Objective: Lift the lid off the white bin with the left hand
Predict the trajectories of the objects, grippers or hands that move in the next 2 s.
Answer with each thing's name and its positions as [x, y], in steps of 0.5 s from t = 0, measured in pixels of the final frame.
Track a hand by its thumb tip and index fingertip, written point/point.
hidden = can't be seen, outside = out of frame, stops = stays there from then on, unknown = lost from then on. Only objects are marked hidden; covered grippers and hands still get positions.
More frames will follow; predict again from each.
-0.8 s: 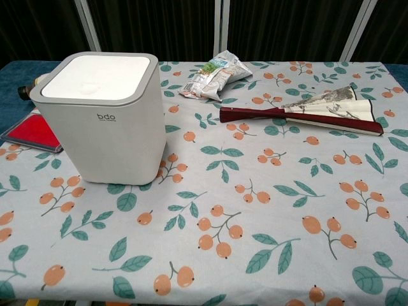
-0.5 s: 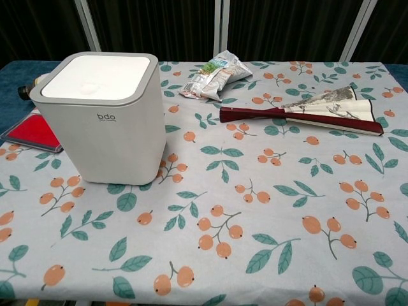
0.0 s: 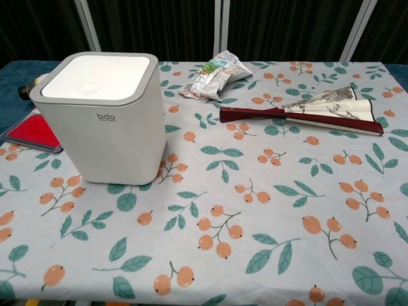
white hinged bin lid: [97, 77] [97, 77] [98, 77] [103, 60] [109, 34]
black five-fingered robot hand: outside outside [30, 146]/[85, 81] [35, 152]/[91, 91] outside

